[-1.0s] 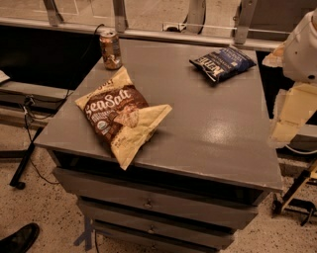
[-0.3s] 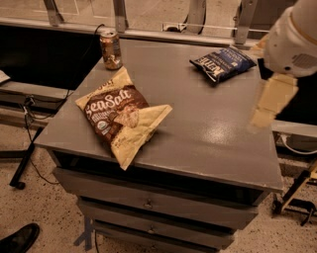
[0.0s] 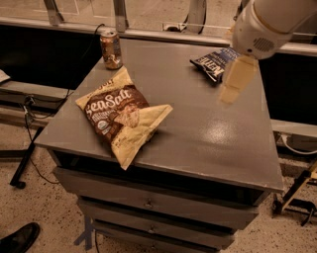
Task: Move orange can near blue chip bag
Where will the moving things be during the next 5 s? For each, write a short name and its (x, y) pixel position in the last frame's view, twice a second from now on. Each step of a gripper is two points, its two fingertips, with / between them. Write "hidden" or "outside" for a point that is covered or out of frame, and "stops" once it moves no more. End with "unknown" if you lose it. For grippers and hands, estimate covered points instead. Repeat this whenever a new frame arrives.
orange can: (111, 50) (111, 50) (111, 50) (111, 50) (111, 50) (111, 50) (111, 50) (112, 49) (113, 46) (135, 44) (165, 48)
robot gripper: (224, 104)/(224, 36) (189, 76)/(197, 19) (167, 60)/(180, 13) (150, 59)/(162, 23) (133, 58)/(143, 33) (118, 54)/(128, 34) (106, 54)/(118, 35) (100, 53)/(111, 37) (103, 47)/(111, 38) (125, 45)/(131, 36) (155, 50)/(160, 41)

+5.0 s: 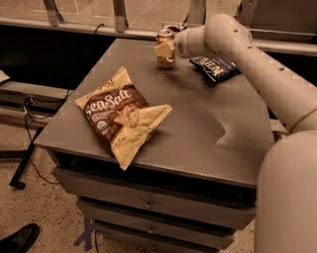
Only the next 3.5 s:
orange can: (165, 48) (185, 53) (196, 52) (196, 50) (191, 54) stops
blue chip bag: (223, 64) (226, 63) (229, 63) stops
robot gripper: (155, 50)/(160, 41) (174, 55)/(179, 45) (185, 55)/(190, 44) (185, 53)/(190, 43) (179, 57)/(185, 45) (180, 63)/(189, 42) (202, 67)/(211, 44) (220, 70)/(228, 45)

